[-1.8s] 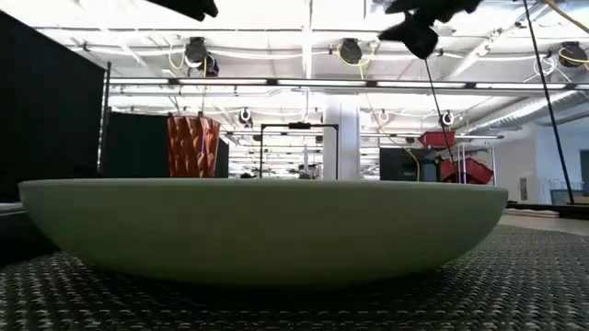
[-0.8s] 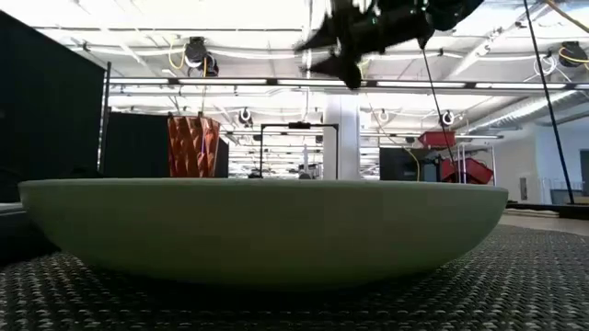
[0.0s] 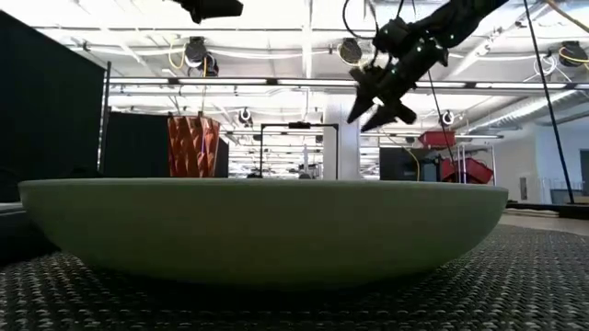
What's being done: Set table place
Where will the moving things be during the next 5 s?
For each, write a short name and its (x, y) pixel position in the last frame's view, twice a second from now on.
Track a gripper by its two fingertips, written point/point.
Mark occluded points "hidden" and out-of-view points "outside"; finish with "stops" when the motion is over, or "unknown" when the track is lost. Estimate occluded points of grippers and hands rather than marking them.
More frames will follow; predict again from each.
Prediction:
left gripper: (240, 15)/(243, 6) (216, 32)/(221, 24) (217, 40)/(221, 31) (218, 43)/(222, 33) (219, 40)/(223, 30) (221, 37)/(224, 27) (222, 36)/(225, 27) (223, 32)/(225, 21) (223, 29)/(225, 18) (222, 34)/(223, 24) (222, 36)/(223, 26)
right gripper: (348, 122)/(361, 131) (343, 145)/(358, 154) (370, 177)/(386, 182) (388, 200)/(404, 202) (390, 205)/(406, 207) (395, 211)/(404, 211) (393, 188)/(400, 189) (398, 201)/(410, 202) (421, 209)/(433, 210) (435, 196)/(446, 196) (447, 195)/(458, 195)

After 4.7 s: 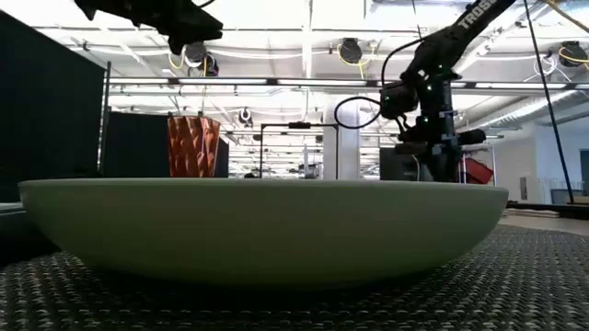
metal knife: hidden hidden hidden hidden hidden hidden hidden (478, 127) (510, 167) (543, 207) (541, 227)
right gripper: (441, 190)/(451, 190) (452, 198)/(463, 198) (463, 206)/(475, 206) (469, 211)/(479, 210) (472, 206)/(478, 206) (470, 174)/(477, 173) (468, 142)/(477, 140) (472, 125)/(483, 121) (499, 164)/(513, 161) (526, 204)/(543, 200) (511, 182)/(538, 184)

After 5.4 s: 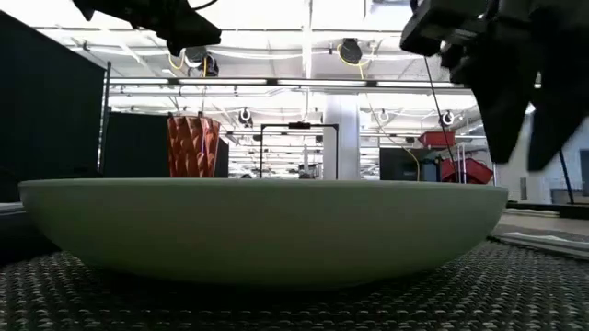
metal spoon: (517, 212) (517, 212) (517, 212) (517, 212) (517, 212) (517, 212) (517, 212) (516, 212) (512, 212) (481, 188) (448, 157)
right gripper: (499, 165)/(534, 171) (455, 148)/(469, 149) (481, 165)/(490, 166) (497, 179)/(507, 179) (506, 190)/(517, 189) (515, 201)/(528, 199) (500, 200)/(511, 198) (497, 204)/(508, 203) (501, 213)/(508, 212) (483, 190)/(489, 190) (449, 159)/(454, 157)

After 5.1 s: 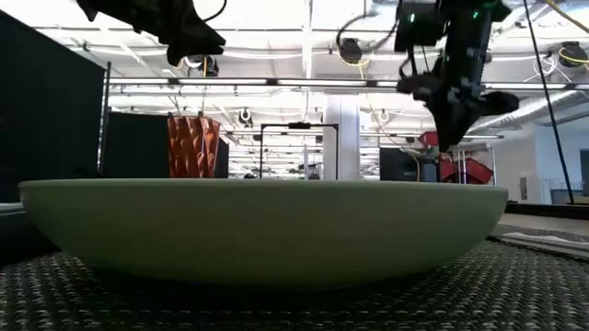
metal spoon: (442, 151) (515, 163) (541, 185) (548, 208) (543, 227) stops
left gripper: (223, 52)/(225, 42) (223, 52)/(225, 43) (224, 49)/(227, 40) (225, 47)/(227, 36) (225, 47)/(227, 36) (225, 47)/(227, 36) (225, 45)/(228, 34) (225, 41)/(228, 30) (198, 74)/(204, 66) (170, 107)/(179, 102) (161, 136)/(169, 133)
right gripper: (442, 153)/(447, 151) (518, 165)/(533, 165) (565, 182)/(572, 182) (587, 205)/(587, 205) (587, 230)/(587, 230) (587, 234)/(587, 234) (538, 200)/(546, 205) (452, 141)/(475, 154) (379, 120)/(394, 133) (306, 99)/(313, 112) (313, 100)/(317, 113)

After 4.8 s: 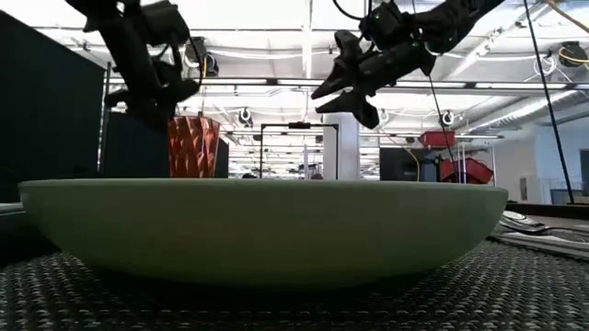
orange faceted cup: (193, 159) (193, 159) (203, 159) (248, 158) (262, 157) (262, 157) (262, 157) (262, 157) (280, 150) (314, 76) (343, 77)
left gripper: (161, 134)/(169, 131) (160, 140)/(169, 136) (171, 149)/(181, 144) (215, 160)/(225, 154) (229, 120)/(240, 115) (212, 121)/(223, 117) (195, 123)/(205, 118) (190, 123)/(200, 119) (193, 121)/(202, 117) (194, 122)/(202, 117) (199, 118)/(207, 112)
right gripper: (311, 97)/(316, 111) (316, 103)/(320, 116) (318, 106)/(322, 118) (318, 105)/(322, 118) (314, 99)/(319, 114) (297, 106)/(307, 121) (281, 113)/(294, 128) (279, 122)/(293, 138) (289, 155)/(295, 157) (323, 74)/(329, 77) (352, 81)/(358, 83)

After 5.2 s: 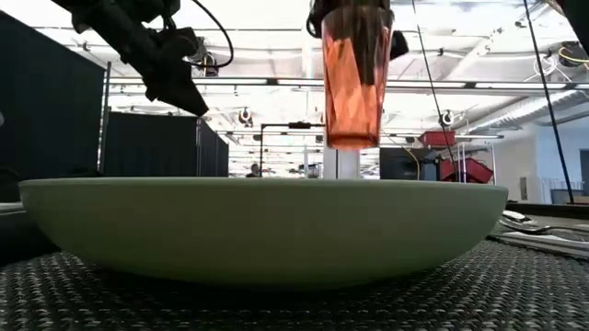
orange faceted cup: (355, 77) (356, 119) (364, 137) (365, 143) (363, 149) stops
left gripper: (201, 117)/(209, 110) (203, 115)/(211, 108) (203, 114)/(211, 108) (203, 114)/(211, 108) (203, 114)/(211, 108) (204, 114)/(211, 107) (204, 113)/(211, 106) (203, 105)/(210, 97) (198, 62)/(201, 52) (192, 27)/(192, 15) (186, 22)/(187, 10)
right gripper: (364, 84)/(370, 85) (362, 123)/(370, 122) (371, 138)/(379, 137) (373, 140)/(381, 140) (370, 144)/(378, 144) (367, 136)/(380, 133) (365, 125)/(384, 118) (363, 116)/(387, 107) outside outside (462, 0)/(460, 7)

